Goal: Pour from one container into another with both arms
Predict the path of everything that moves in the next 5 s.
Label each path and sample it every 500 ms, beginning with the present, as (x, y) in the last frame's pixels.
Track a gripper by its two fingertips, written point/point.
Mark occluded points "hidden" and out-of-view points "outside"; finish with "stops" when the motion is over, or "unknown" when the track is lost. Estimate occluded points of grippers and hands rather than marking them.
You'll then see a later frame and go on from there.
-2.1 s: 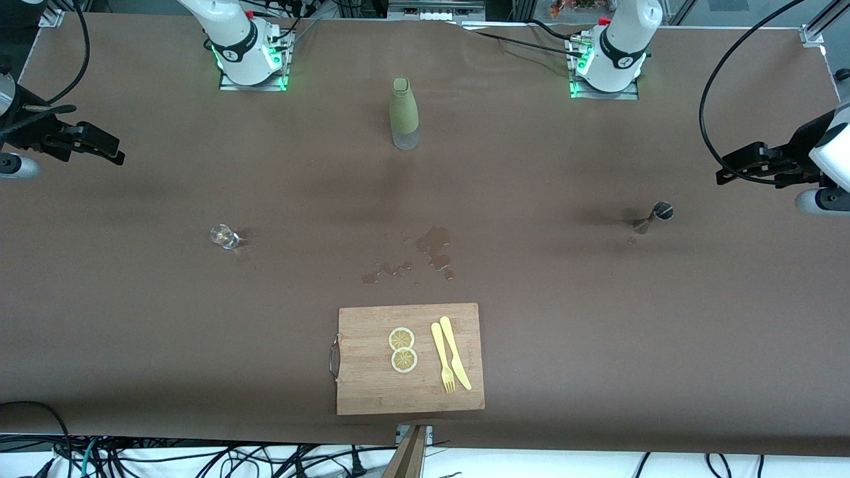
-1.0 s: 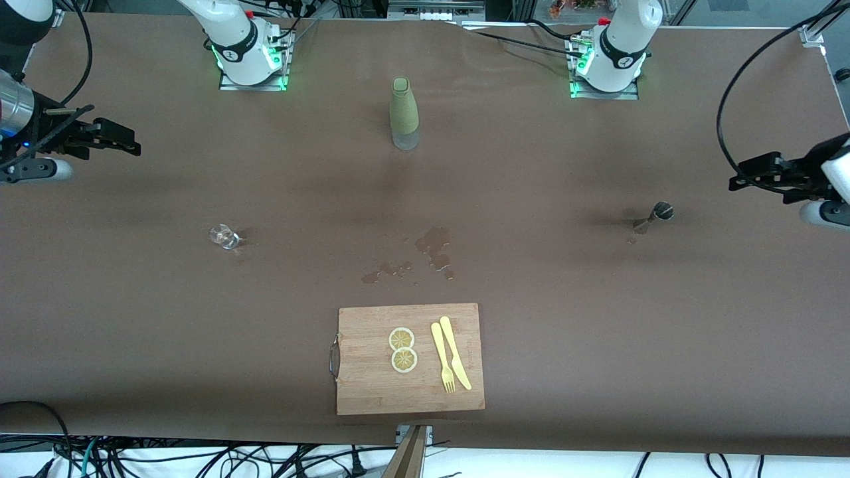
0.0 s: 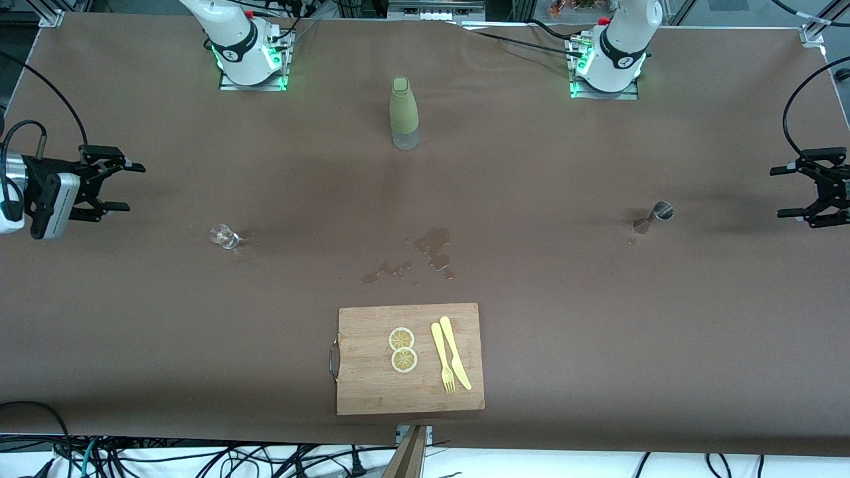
small clear glass cup: (226, 238) (226, 238) (226, 238) (226, 238) (225, 237) (224, 235) (228, 233) (249, 245) (304, 246) (343, 263) (388, 263)
metal jigger: (653, 218) (653, 218) (653, 218) (653, 218) (653, 218) (653, 218) (653, 218) (652, 219) (636, 229) (557, 252) (485, 256)
robot's left gripper: (770, 174)/(778, 212) (737, 172)/(737, 211) (701, 185)/(704, 220) (672, 196)/(677, 229) (654, 201)/(659, 233) (649, 202)/(653, 234) (645, 212)/(647, 225) (645, 215)/(646, 223) (631, 226)/(632, 233) (550, 252)/(550, 260) (474, 252)/(473, 260)
robot's right gripper: (127, 205)/(142, 170) (163, 232)/(163, 193) (201, 251)/(200, 216) (224, 252)/(224, 220) (237, 252)/(236, 220) (244, 241)/(244, 230) (250, 235)/(249, 230) (269, 246)/(268, 241) (328, 241)/(326, 236) (366, 264)/(365, 258) (414, 267)/(414, 261)

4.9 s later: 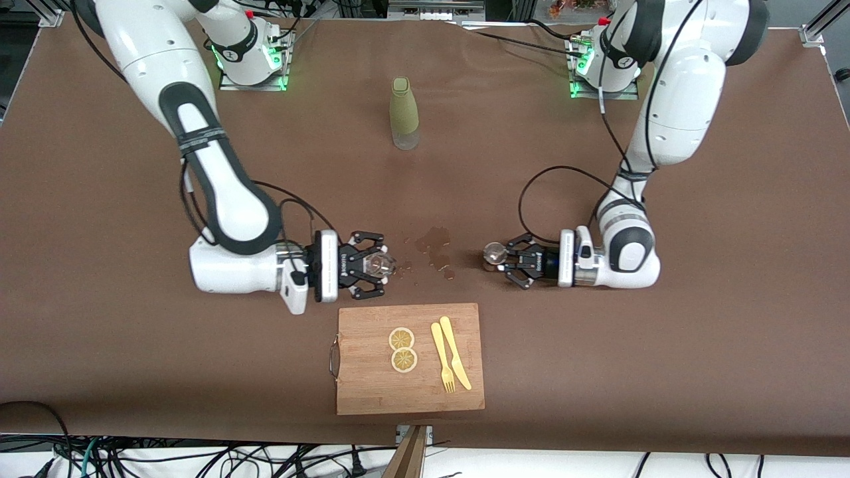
small clear glass cup: (380, 266) (415, 256) (425, 252) (434, 250) (434, 248) (434, 248) (434, 248) (430, 250) (414, 250) (363, 251) (308, 252)
metal jigger: (493, 256) (462, 254) (454, 256) (449, 259) (449, 259) (449, 259) (449, 259) (448, 259) (454, 264) (509, 258) (568, 252)
robot's left gripper: (485, 254)/(485, 262) (457, 250)/(456, 258) (445, 254)/(444, 262) (441, 254)/(440, 262) (440, 254)/(440, 262) (440, 254)/(440, 262) (440, 254)/(440, 262) (440, 255)/(439, 263) (451, 261)/(450, 269) (506, 264)/(505, 272) (583, 255)/(583, 263)
robot's right gripper: (401, 268)/(401, 262) (433, 261)/(433, 255) (439, 255)/(440, 249) (435, 255)/(436, 250) (433, 255)/(433, 250) (433, 255)/(433, 250) (433, 255)/(433, 250) (433, 256)/(434, 251) (425, 257)/(426, 251) (356, 270)/(356, 264) (290, 266)/(289, 261)

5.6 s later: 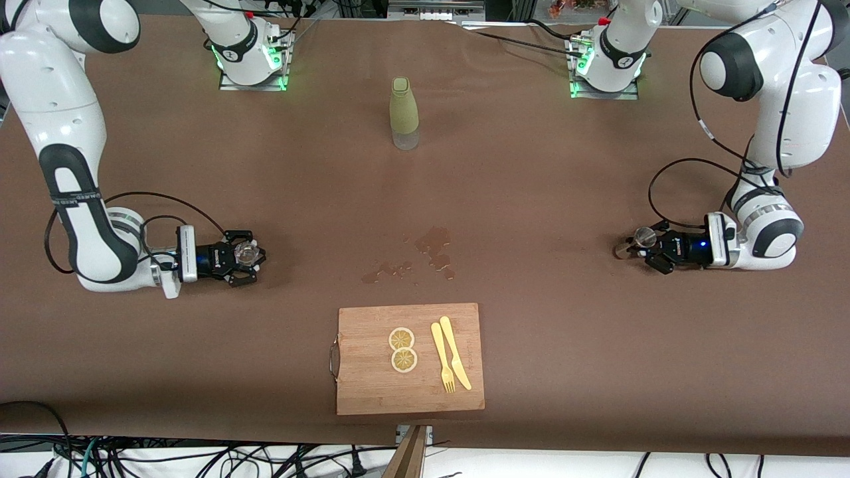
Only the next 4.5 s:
robot's left gripper: (627, 242)/(628, 249) (638, 232)/(639, 239) (635, 229)/(635, 237) (641, 230)/(642, 255) (676, 228)/(672, 263) (707, 217)/(711, 248) (700, 206)/(723, 227) (716, 191)/(756, 217) (730, 188)/(782, 198) (707, 185)/(760, 189)
robot's right gripper: (271, 257)/(270, 252) (274, 254)/(274, 249) (257, 265)/(256, 237) (217, 262)/(215, 228) (180, 250)/(176, 212) (145, 236)/(149, 198) (115, 213)/(134, 175) (115, 165)/(159, 142) (104, 140)/(151, 135) (93, 144)/(141, 142)

